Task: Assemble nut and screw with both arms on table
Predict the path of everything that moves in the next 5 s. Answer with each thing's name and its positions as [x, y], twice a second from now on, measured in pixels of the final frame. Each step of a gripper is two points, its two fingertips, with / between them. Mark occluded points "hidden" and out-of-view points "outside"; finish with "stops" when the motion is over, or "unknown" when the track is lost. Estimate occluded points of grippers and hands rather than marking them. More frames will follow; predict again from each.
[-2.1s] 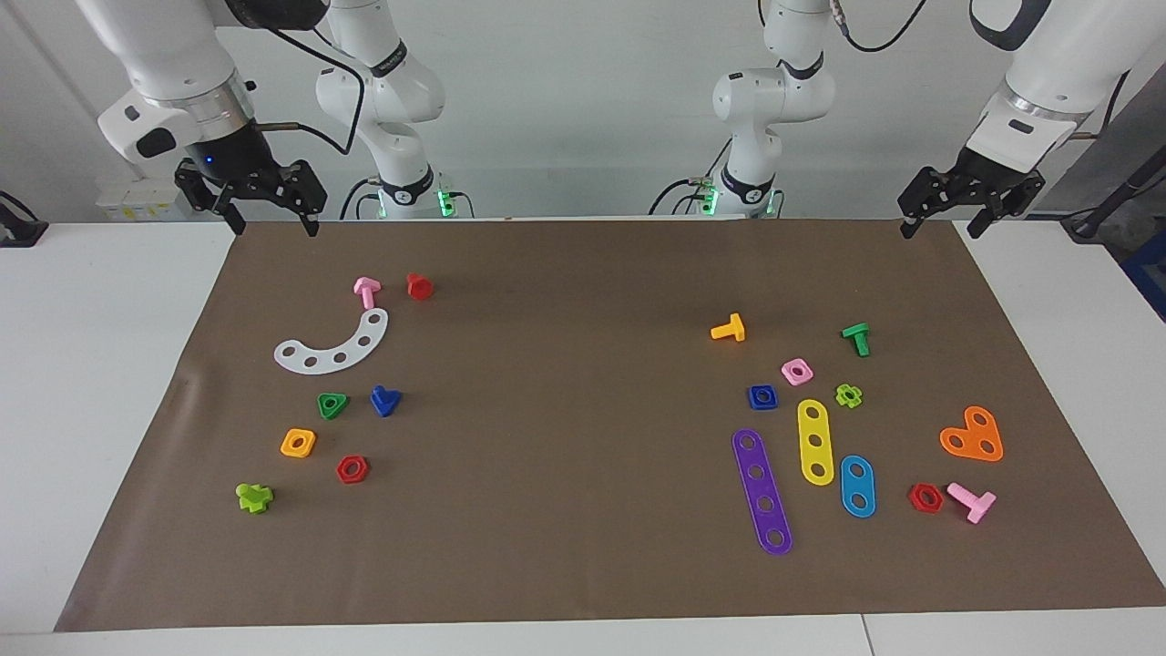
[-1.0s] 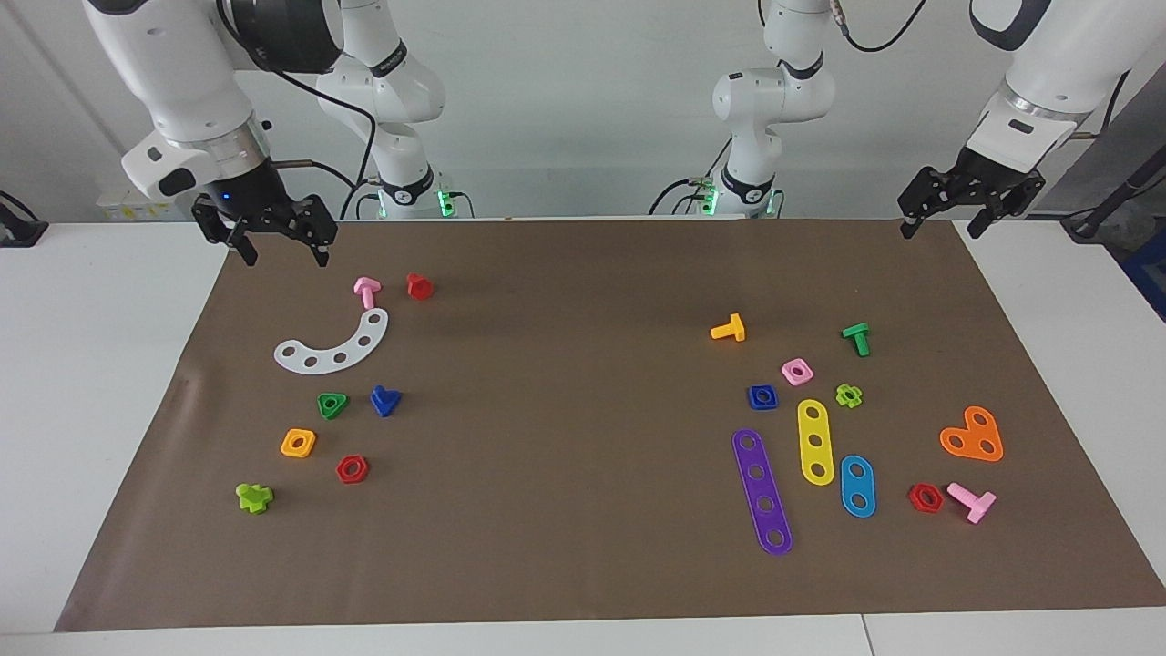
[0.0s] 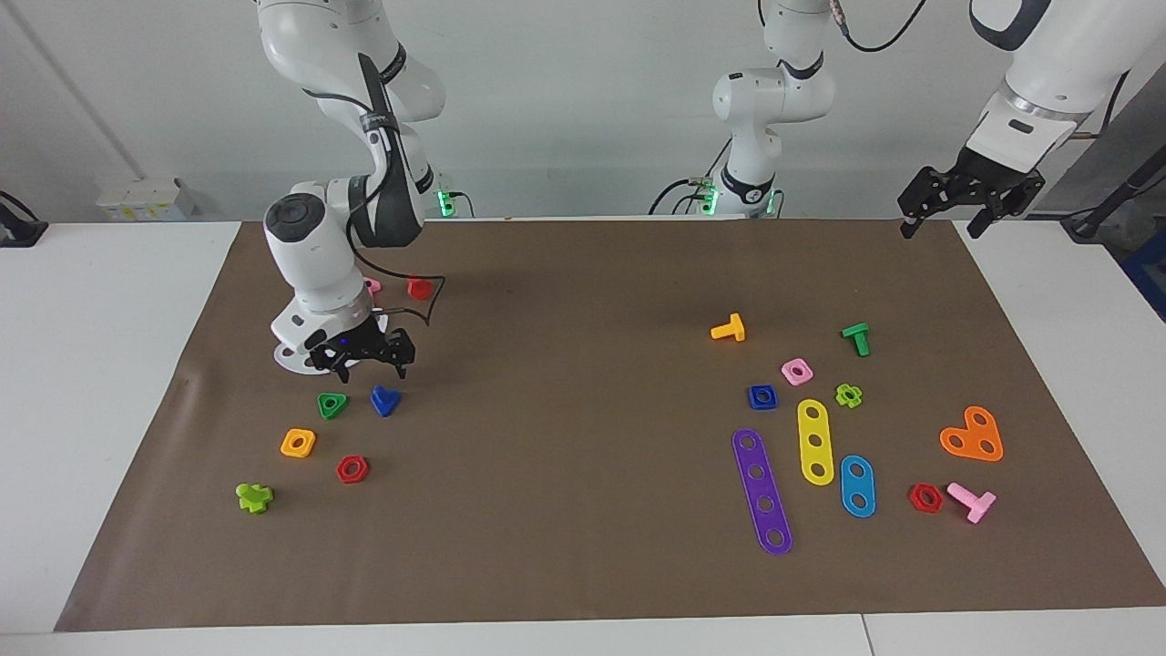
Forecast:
blue triangular-head screw: [384, 401] [384, 401] [384, 401] [384, 401] [384, 401] [384, 401] [372, 392] [390, 383] [509, 381] [572, 392] [590, 402]
robot's right gripper: [348, 380]/[400, 376] [357, 395]/[403, 391] [362, 400]/[403, 397] [368, 401]/[397, 399] [373, 402]/[392, 400] [376, 402]/[387, 401] [364, 394]/[375, 393] [384, 380]/[396, 379] [514, 378]/[526, 378] [577, 397]/[588, 398] [589, 405]/[600, 406]

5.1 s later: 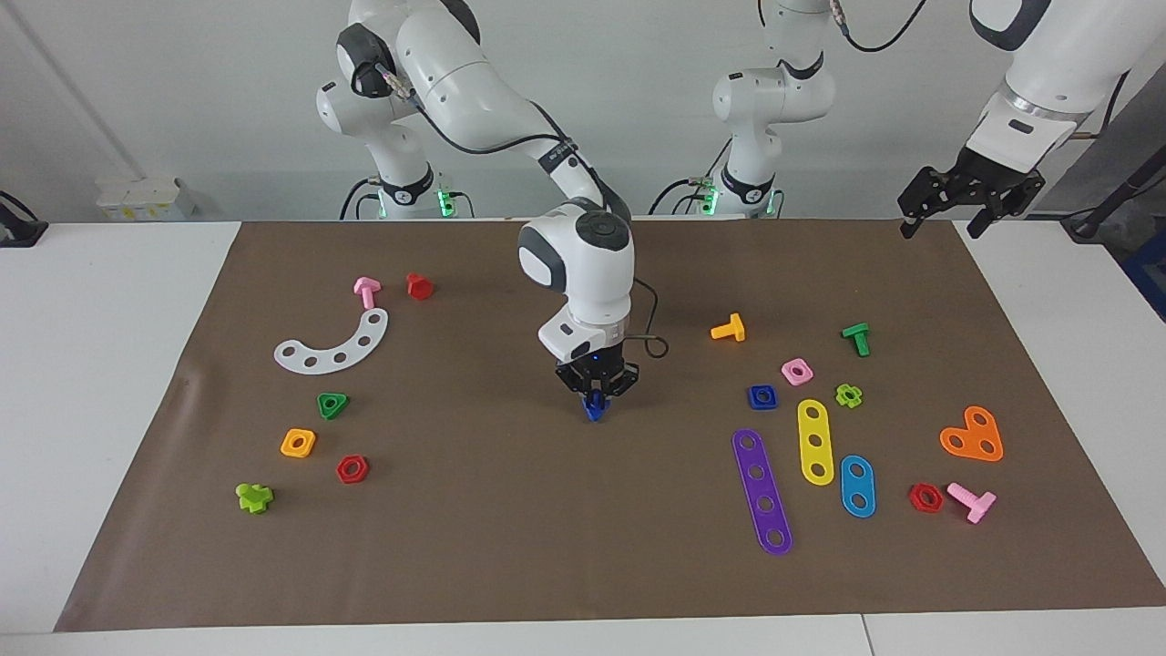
blue square nut: [762, 397] [762, 397] [762, 397] [762, 397] [762, 397] [762, 397] [762, 397] [762, 397] [755, 396] [713, 393] [636, 389]
robot's left gripper: [910, 232]/[973, 231] [901, 233]/[965, 232] [892, 236]/[956, 236] [847, 279]/[908, 279] [791, 342]/[844, 340] [763, 381]/[810, 378] [744, 403]/[787, 401] [746, 403]/[784, 401] [758, 404]/[781, 402] [699, 399]/[724, 398] [620, 395]/[646, 395]
robot's right gripper: [589, 406]/[599, 407] [579, 405]/[609, 408] [555, 390]/[609, 398] [415, 364]/[477, 376] [273, 312]/[340, 319] [274, 270]/[339, 274] [273, 275]/[339, 274] [268, 253]/[334, 252] stops

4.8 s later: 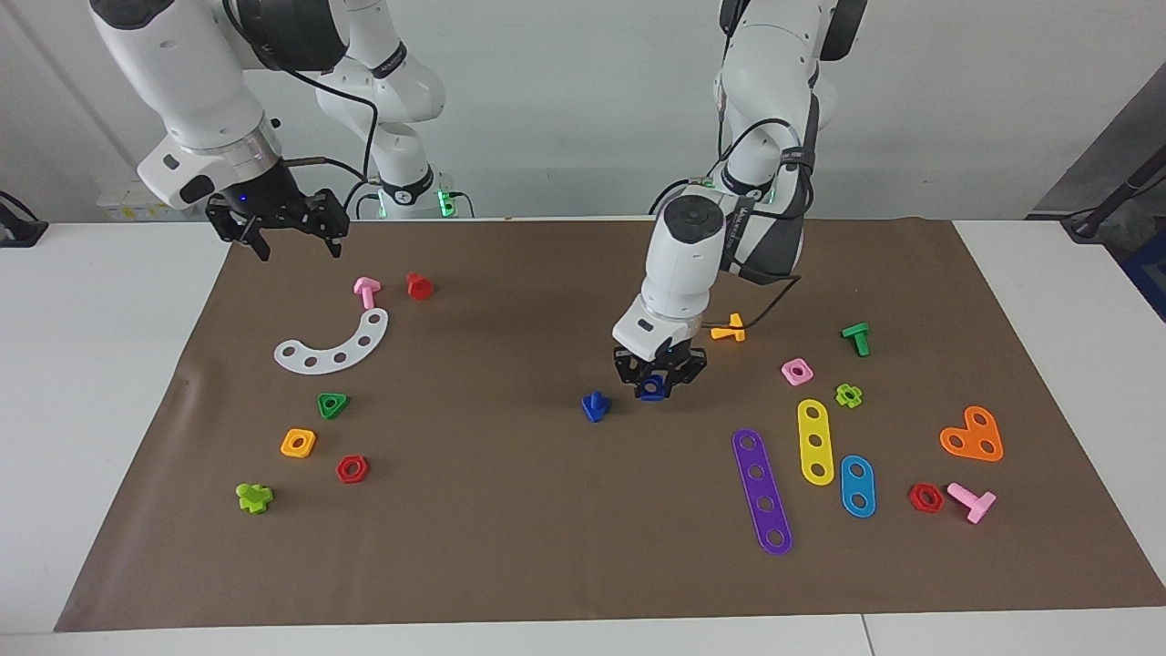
blue square nut: [650, 388] [606, 392] [601, 399] [603, 401] [601, 398] [600, 392] [598, 389] [598, 389] [597, 397] stops
robot's left gripper: [640, 394]/[665, 394] [595, 401]/[620, 401] [588, 407]/[613, 407] [589, 409]/[614, 410] [587, 408]/[612, 408] [587, 400]/[612, 400] [586, 398]/[611, 398] [584, 399]/[609, 399] [586, 403]/[610, 403] [573, 401]/[624, 401] [651, 377]/[706, 377]

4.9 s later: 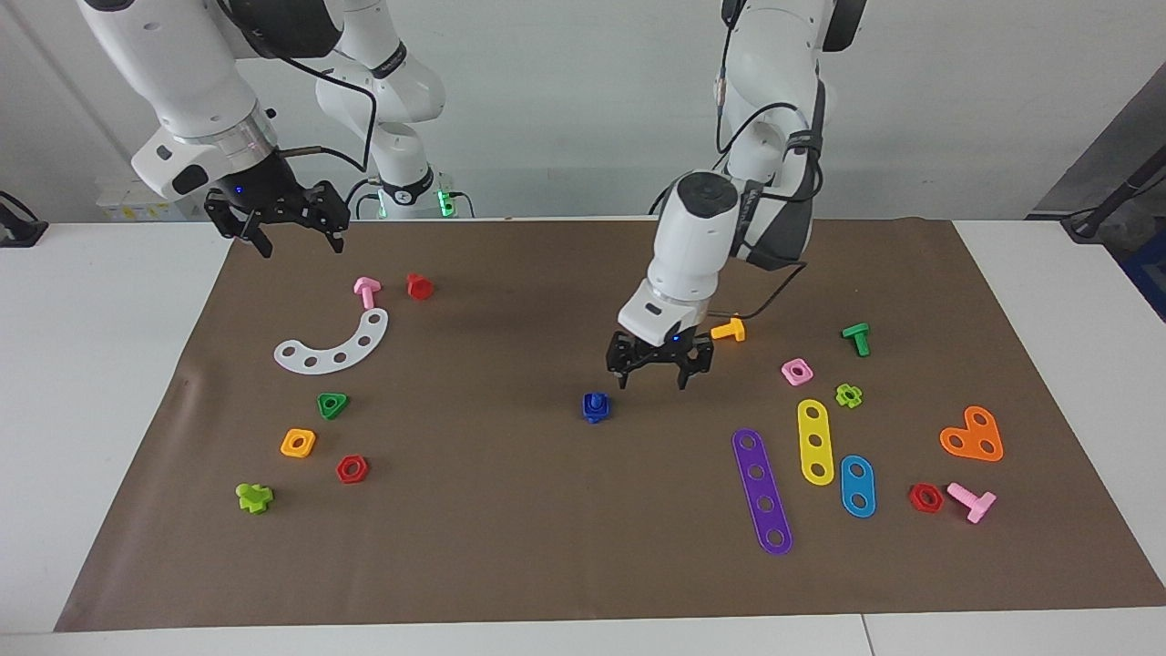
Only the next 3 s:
robot's left gripper: [626, 385]/[680, 385] [776, 342]/[834, 343] [894, 283]/[957, 285] [935, 236]/[1001, 239] [923, 233]/[988, 236] stops

